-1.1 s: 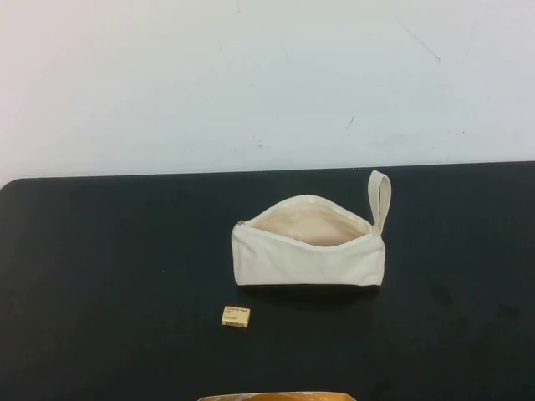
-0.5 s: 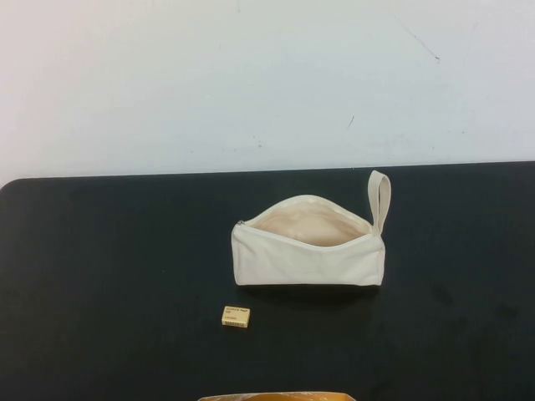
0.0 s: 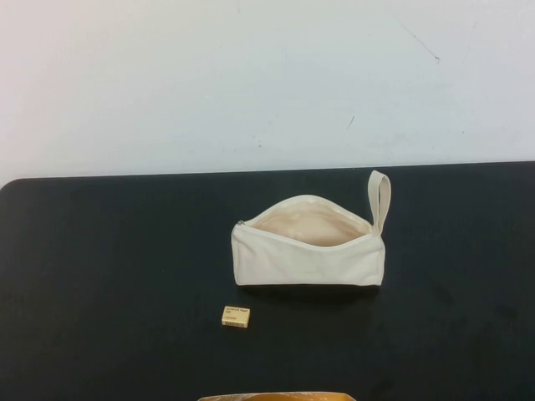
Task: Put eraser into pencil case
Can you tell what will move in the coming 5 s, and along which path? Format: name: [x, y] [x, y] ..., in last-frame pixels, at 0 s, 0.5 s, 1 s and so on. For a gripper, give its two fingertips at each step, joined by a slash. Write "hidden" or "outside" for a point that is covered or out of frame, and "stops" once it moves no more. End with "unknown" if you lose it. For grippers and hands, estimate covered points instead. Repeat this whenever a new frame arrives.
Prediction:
small yellow eraser: [236, 317] [236, 317] [236, 317] [236, 317] [236, 317] [236, 317] [235, 302] [235, 283] hidden hidden hidden
robot's left gripper: outside outside [27, 345]/[27, 345] [94, 280]/[94, 280] [206, 277]/[211, 280] [219, 303]/[256, 316] [224, 318]/[252, 327] [221, 309]/[243, 315] [258, 208]/[282, 215] [300, 180]/[323, 186] [291, 208]/[324, 220]

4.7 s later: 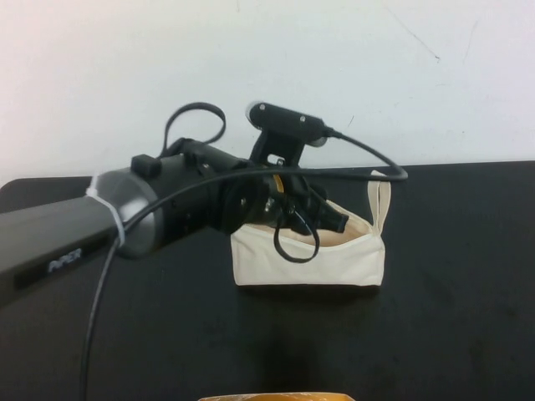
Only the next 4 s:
robot's left gripper: [301, 204]/[322, 212] [280, 190]/[292, 195] [189, 213]/[189, 213] [59, 341]/[60, 341] [39, 306]/[39, 306] outside outside outside outside

